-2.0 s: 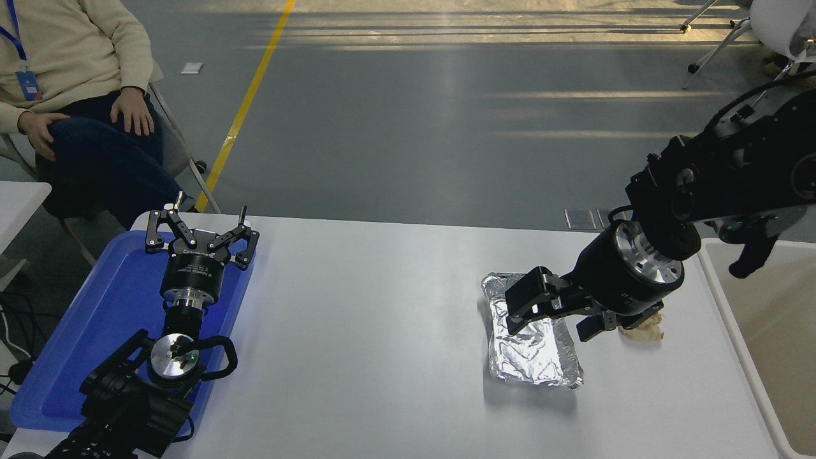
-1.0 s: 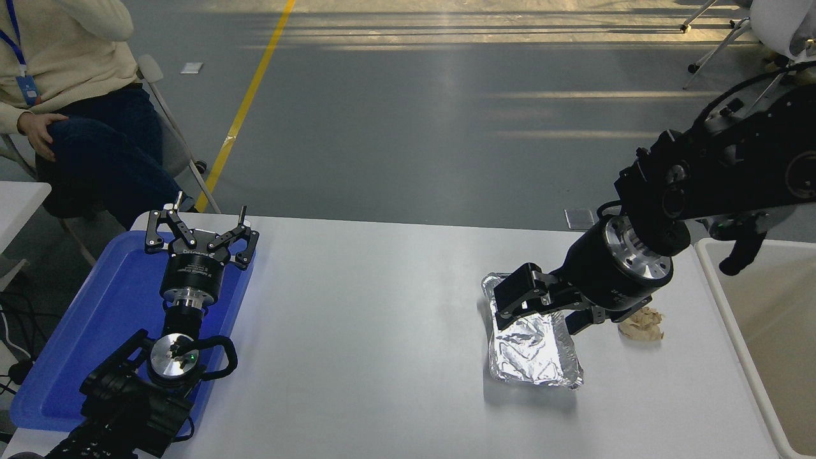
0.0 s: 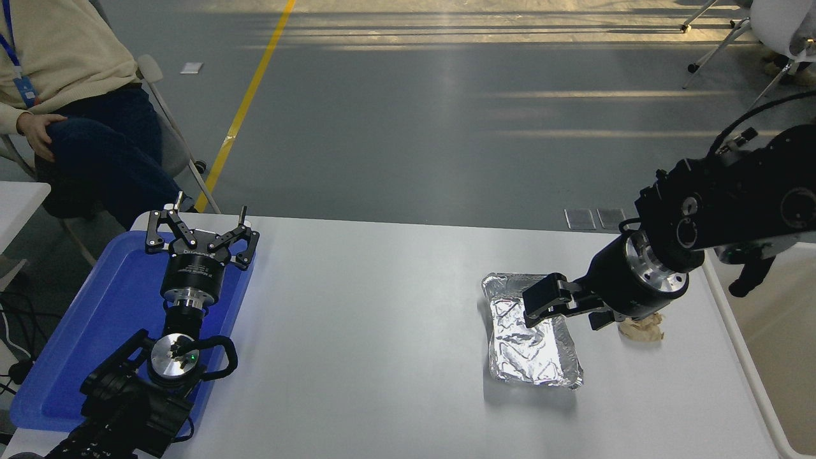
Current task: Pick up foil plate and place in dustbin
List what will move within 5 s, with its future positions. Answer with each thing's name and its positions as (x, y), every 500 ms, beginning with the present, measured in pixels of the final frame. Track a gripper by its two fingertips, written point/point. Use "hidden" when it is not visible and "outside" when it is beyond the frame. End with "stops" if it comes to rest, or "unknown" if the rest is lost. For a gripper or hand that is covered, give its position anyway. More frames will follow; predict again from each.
aluminium foil tray: (530, 329) (530, 329) (530, 329) (530, 329) (530, 330) (525, 328) (524, 311) (523, 276) (531, 235) (556, 222) (613, 222)
robot's right gripper: (533, 318)/(594, 321) (556, 307)/(613, 310) (558, 306)/(609, 307) (552, 325)/(600, 326) (553, 336)/(573, 337) (557, 340)/(557, 340) (559, 327)/(559, 327) (558, 289)/(558, 289) (572, 245)/(572, 245) (591, 225)/(591, 225) (655, 230)/(655, 230)

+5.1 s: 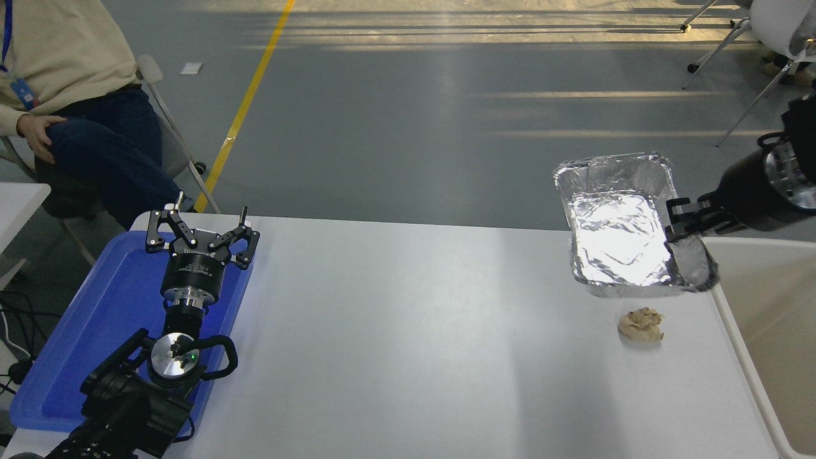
aluminium foil tray: (629, 224) (727, 236) (807, 260) (813, 285) (812, 310) (808, 310) (806, 319) hidden hidden hidden hidden
robot's right gripper: (675, 233)/(675, 233) (772, 251)/(772, 251) outside outside outside outside outside outside outside (785, 278)/outside (704, 273)/(762, 280)

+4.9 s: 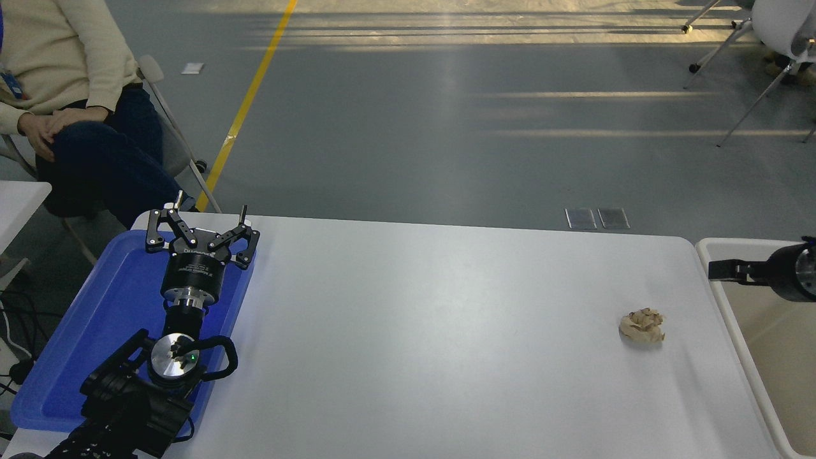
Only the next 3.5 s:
robot's right gripper: (720, 273)/(778, 281) (668, 278)/(724, 278) (648, 277)/(704, 270) (605, 282)/(662, 278) (580, 292)/(641, 286) (587, 293)/(652, 293) (590, 285)/(657, 293) (596, 284)/(664, 293)

